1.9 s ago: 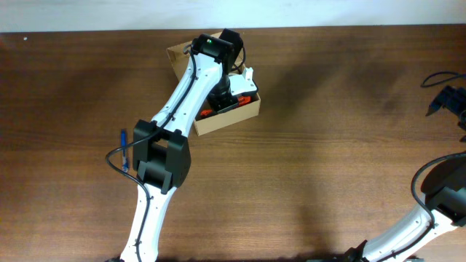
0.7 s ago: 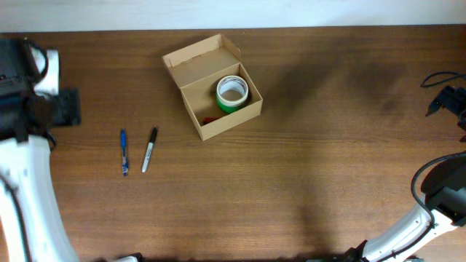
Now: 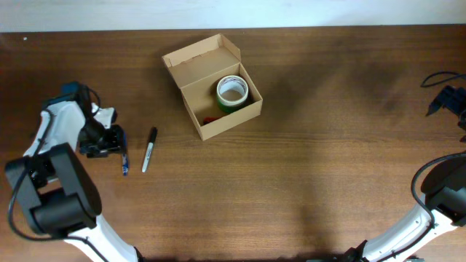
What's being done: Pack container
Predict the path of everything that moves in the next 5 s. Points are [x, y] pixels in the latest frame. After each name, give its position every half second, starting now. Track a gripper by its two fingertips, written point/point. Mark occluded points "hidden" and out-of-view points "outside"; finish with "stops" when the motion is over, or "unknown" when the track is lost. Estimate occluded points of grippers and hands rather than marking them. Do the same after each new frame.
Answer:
blue pen: [124, 152] [124, 152] [124, 152] [125, 106] [126, 37] [209, 71] [222, 92] [224, 103] [228, 111] [228, 118] hidden
robot's left gripper: [110, 156]/[126, 153] [120, 154]/[135, 153] [124, 155]/[126, 154] [110, 135]/[110, 135] [117, 34]/[117, 34] [219, 74]/[220, 75] [223, 90]/[223, 90] [223, 104]/[223, 104] [230, 111]/[231, 111] [234, 116]/[234, 116] [227, 106]/[236, 121]

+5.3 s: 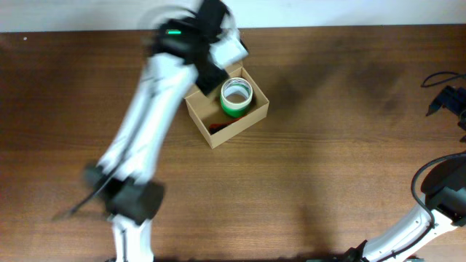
grey marker with black cap: hidden [149, 149] [149, 149] [149, 149] [149, 149] [149, 149] [149, 149] [149, 149] [149, 149] [149, 149] [133, 85]
robot's left gripper: [199, 65]/[214, 83] [107, 89]/[136, 100] [124, 127]/[145, 132] [139, 142]/[154, 146] [144, 147]/[158, 151] [144, 145]/[155, 148] [142, 140]/[153, 143] [144, 142]/[156, 146] [147, 145]/[158, 147] [151, 145]/[154, 145] [134, 77]/[136, 77]

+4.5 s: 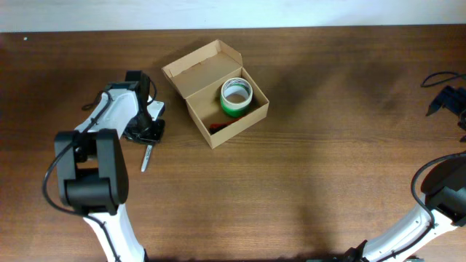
grey marker with black cap: [149, 149] [132, 80] [188, 76] [219, 95] [225, 111] [228, 119] hidden hidden hidden hidden hidden
robot's left gripper: [151, 145]/[153, 145] [132, 71]/[134, 71] [192, 65]/[193, 66] [231, 88]/[232, 89] [230, 107]/[231, 108] [233, 113]/[234, 114] [237, 119]/[241, 125] [231, 101]/[237, 109] [223, 93]/[223, 93] [210, 116]/[210, 116] [191, 109]/[191, 109]

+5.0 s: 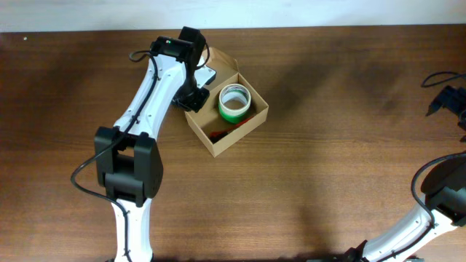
cardboard box with hinged lid: [217, 100] [216, 98] [214, 96] [214, 95] [214, 95] [214, 95] [214, 95] [216, 93] stops
orange utility knife: [231, 128] [227, 126] [222, 125] [221, 124] [221, 124] [221, 124] [221, 124] [220, 123] stops
robot's left gripper: [191, 109]/[191, 109] [195, 107]/[195, 107] [195, 104]/[195, 104] [195, 82]/[197, 83] [172, 71]/[175, 72] [138, 74]/[139, 74] [159, 82]/[159, 82] [173, 72]/[173, 72] [181, 70]/[181, 70] [164, 57]/[164, 57] [183, 65]/[183, 65]
robot's right gripper: [429, 115]/[461, 139] [429, 115]/[461, 139] [429, 115]/[461, 139] [429, 115]/[461, 139] [430, 97]/[446, 111] [348, 79]/[348, 79] [298, 95]/[298, 95] [289, 98]/[289, 98] [290, 95]/[290, 95] [275, 66]/[275, 66] [263, 71]/[263, 71]

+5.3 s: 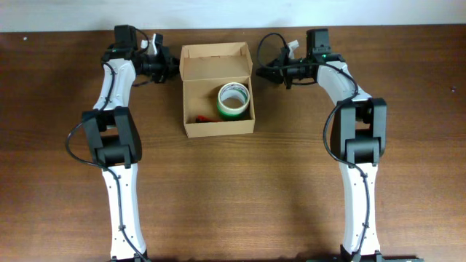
cardboard box with hinged lid: [217, 90] [218, 87] [217, 82] [217, 83] [216, 85] [217, 97] [218, 105] stops
robot's left gripper: [189, 64]/[189, 64] [195, 59]/[195, 59] [195, 49]/[195, 49] [192, 34]/[192, 34] [195, 38]/[195, 38] [195, 62]/[195, 62] [198, 73]/[198, 73] [172, 39]/[172, 39] [165, 60]/[165, 60] [187, 100]/[187, 100] [192, 104]/[192, 104]
robot's right gripper: [256, 72]/[256, 72] [248, 65]/[248, 65] [246, 56]/[246, 56] [245, 44]/[245, 44] [238, 42]/[238, 42] [246, 51]/[246, 51] [256, 75]/[256, 75] [256, 73]/[256, 73] [263, 70]/[263, 70] [252, 100]/[252, 100] [246, 112]/[246, 112]

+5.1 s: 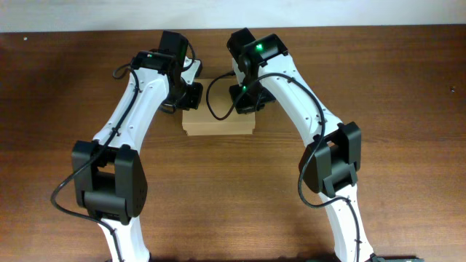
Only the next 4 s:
robot's left gripper: [192, 104]/[192, 104] [173, 79]/[174, 79] [101, 43]/[107, 43] [47, 6]/[69, 6] [14, 23]/[75, 22] [22, 41]/[81, 40] stops
robot's right gripper: [246, 112]/[246, 112] [260, 78]/[260, 78] [345, 33]/[346, 33] outside [408, 10]/outside [402, 20]/[461, 35] [403, 20]/[462, 36] outside [378, 133]/[421, 146]

